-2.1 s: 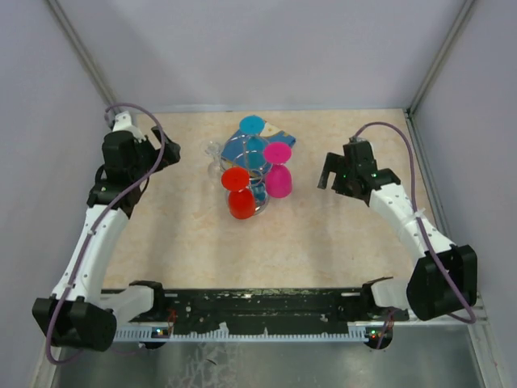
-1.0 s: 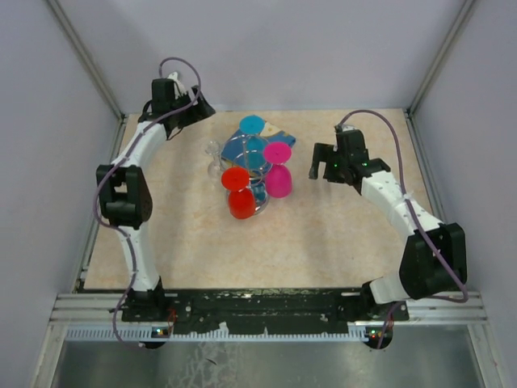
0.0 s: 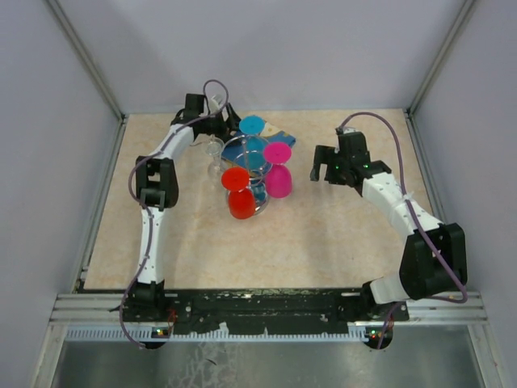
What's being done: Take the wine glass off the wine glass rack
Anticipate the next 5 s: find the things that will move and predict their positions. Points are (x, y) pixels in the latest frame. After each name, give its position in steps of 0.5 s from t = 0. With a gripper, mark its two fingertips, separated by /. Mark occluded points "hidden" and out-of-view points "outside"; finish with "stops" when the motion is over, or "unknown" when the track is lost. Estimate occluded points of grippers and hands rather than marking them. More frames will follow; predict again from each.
blue and yellow cloth: (255, 146) (229, 149) (184, 154) (171, 160) (167, 161) (132, 170) stops
robot's left gripper: (240, 142)/(250, 130) (221, 153)/(235, 140) (158, 160)/(171, 141) (190, 150)/(203, 134) (166, 163)/(178, 145) (127, 170)/(138, 152) (151, 163)/(162, 144) (196, 153)/(215, 143) (177, 136)/(202, 131) (164, 137)/(191, 131) (146, 143)/(169, 131)
robot's right gripper: (312, 175)/(340, 178) (314, 177)/(341, 181) (314, 176)/(341, 180) (315, 176)/(342, 180) (319, 173)/(347, 177) (318, 176)/(346, 179) (318, 176)/(345, 180) (313, 175)/(339, 178) (304, 161)/(329, 163) stops

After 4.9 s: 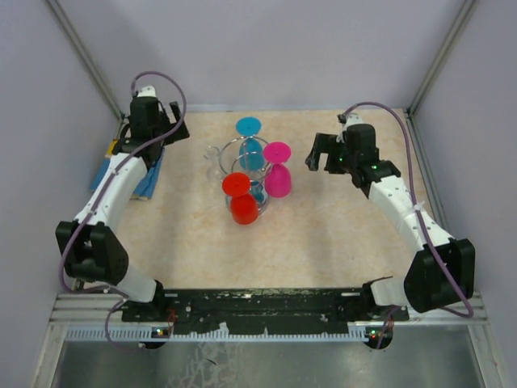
clear wine glass: (214, 166) (214, 166) (214, 166) (214, 166) (214, 166) (214, 166) (214, 165) (213, 164) (203, 160) (182, 153) (160, 146)
robot's left gripper: (155, 136)/(182, 127) (154, 140)/(177, 130) (158, 125)/(184, 118) (184, 143)/(194, 139) (195, 146)/(200, 144) (200, 153)/(207, 149) (205, 152)/(211, 150) (208, 150)/(210, 149) (200, 148)/(201, 148) (186, 146)/(187, 146) (168, 124)/(169, 123)

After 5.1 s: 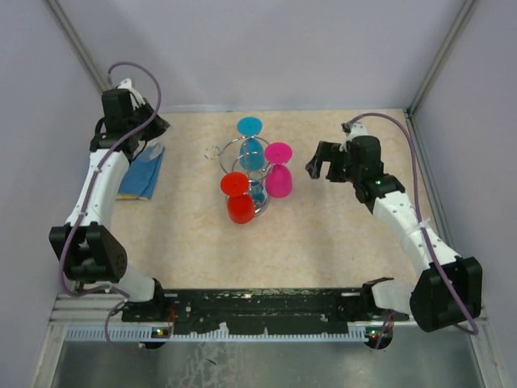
clear wine glass: (154, 144) (151, 136) (168, 129) (208, 121) (218, 143) (218, 151) (219, 151) (220, 150) (221, 150) (230, 144) (275, 112)
robot's left gripper: (166, 124)/(167, 124) (167, 124)/(168, 123) (171, 100)/(172, 100) (198, 144)/(199, 145) (198, 178)/(198, 180) (198, 186)/(198, 188) (198, 187)/(198, 188) (200, 186)/(200, 187) (200, 186)/(200, 187) (199, 166)/(199, 205) (186, 156)/(194, 204)
robot's right gripper: (307, 166)/(333, 167) (308, 165)/(335, 166) (303, 163)/(328, 164) (289, 133)/(296, 138) (252, 129)/(244, 144) (240, 119)/(225, 134) (231, 122)/(216, 138) (224, 127)/(212, 142) (223, 129)/(212, 141) (223, 130)/(212, 141) (246, 115)/(238, 127)

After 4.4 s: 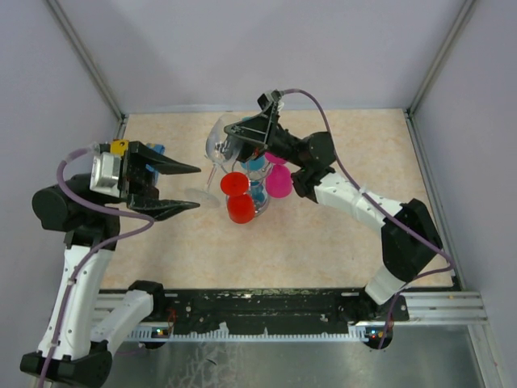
clear wine glass: (221, 150) (266, 118) (311, 86) (352, 90) (375, 119) (386, 122) (388, 126) stops
robot's left gripper: (199, 169)/(199, 202) (191, 157)/(196, 204) (182, 153)/(194, 199) (184, 145)/(201, 187) (189, 134)/(207, 170) (188, 128)/(208, 159) (187, 128)/(208, 157) (185, 128)/(207, 156) (184, 128)/(206, 156) (187, 127)/(209, 150) (184, 132)/(201, 139)
robot's right gripper: (223, 130)/(212, 141) (233, 123)/(224, 135) (311, 66)/(309, 79) (355, 66)/(369, 77) (375, 99)/(395, 104) (378, 107)/(398, 109) (376, 112)/(399, 116) (375, 128)/(401, 135) (381, 124)/(408, 136) (332, 122)/(342, 126) (288, 144)/(294, 148)

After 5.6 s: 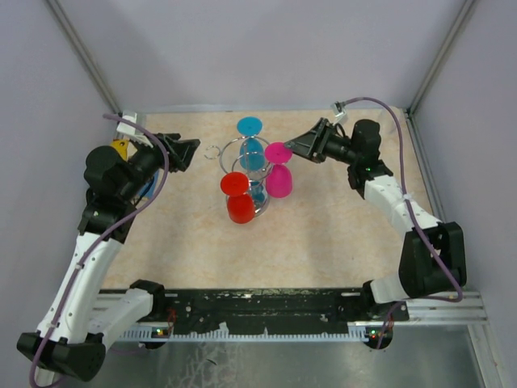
pink wine glass: (278, 171) (287, 166) (278, 174) (280, 175) (280, 173) (280, 166) (285, 163) (304, 165) (323, 159) (330, 124) (334, 102)
robot's right gripper: (284, 144)/(288, 148) (284, 143)/(288, 146) (281, 147)/(286, 149) (278, 150)/(284, 154) (280, 157)/(283, 159) (279, 157)/(280, 157) (290, 153)/(290, 153) (305, 158)/(305, 158) (325, 152)/(326, 152) (318, 117)/(319, 117) (316, 105)/(317, 105)

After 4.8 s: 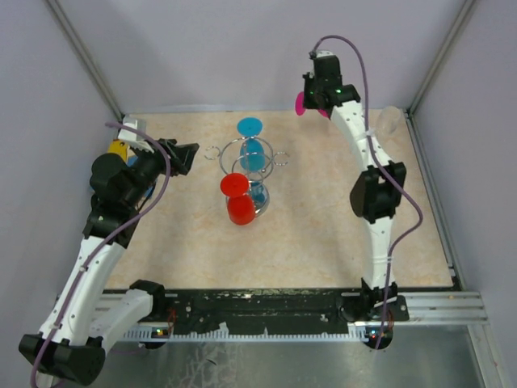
pink wine glass: (319, 103) (351, 100) (344, 111) (342, 114) (338, 116) (332, 117) (329, 120) stops
robot's right gripper: (306, 102)/(306, 102) (326, 111)/(326, 111) (323, 129)/(323, 129) (322, 136)/(323, 135) (320, 140)/(325, 133) (318, 141)/(323, 135) (307, 146)/(308, 146) (301, 142)/(301, 142) (297, 104)/(300, 103) (278, 107)/(288, 106) (260, 118)/(265, 119)

